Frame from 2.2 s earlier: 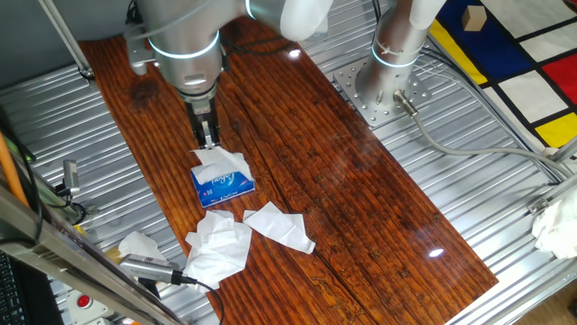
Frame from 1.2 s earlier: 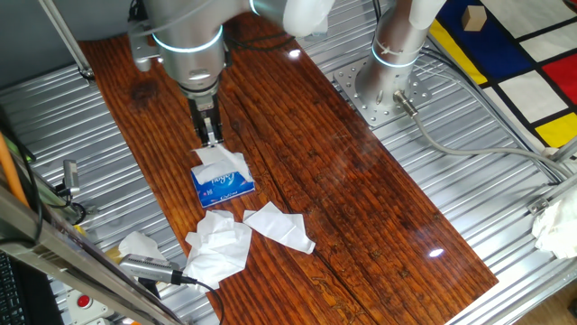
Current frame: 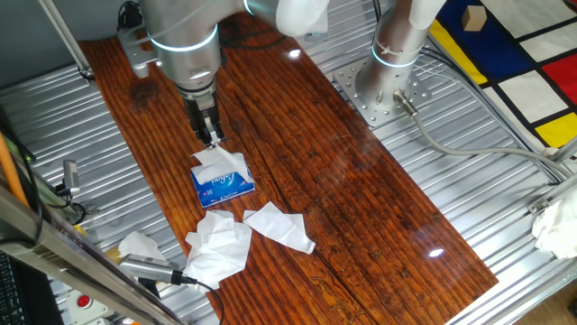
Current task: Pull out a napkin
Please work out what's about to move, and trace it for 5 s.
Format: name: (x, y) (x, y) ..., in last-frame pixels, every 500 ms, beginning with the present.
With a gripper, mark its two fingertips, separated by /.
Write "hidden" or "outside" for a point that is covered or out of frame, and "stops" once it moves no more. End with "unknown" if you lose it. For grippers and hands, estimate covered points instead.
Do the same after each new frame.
white paper napkin: (224, 162) (225, 162) (231, 165) (236, 171) (237, 182) (238, 196) (238, 206) (239, 211) (240, 214) stops
gripper: (210, 146)/(210, 146) (210, 145)/(210, 145) (215, 149)/(215, 149) (224, 169)/(224, 169) (229, 181)/(229, 181) (225, 193)/(225, 193) (225, 198)/(225, 198) (225, 201)/(225, 201) (225, 203)/(225, 203) stops

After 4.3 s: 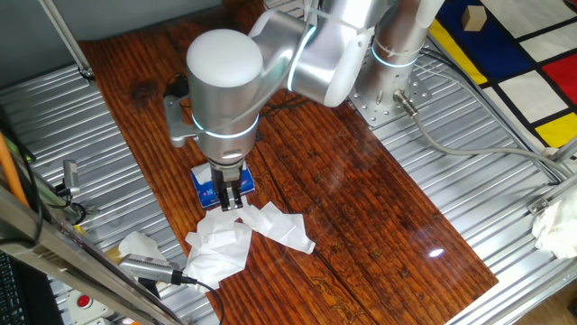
gripper: (226, 203)/(226, 203) (226, 205)/(226, 205) (227, 207)/(227, 207) (229, 209)/(229, 209) (230, 210)/(230, 210) (232, 213)/(230, 206) (233, 213)/(231, 206) (228, 207)/(225, 200) (215, 193)/(213, 186) (207, 179)/(207, 179) (212, 167)/(212, 167)

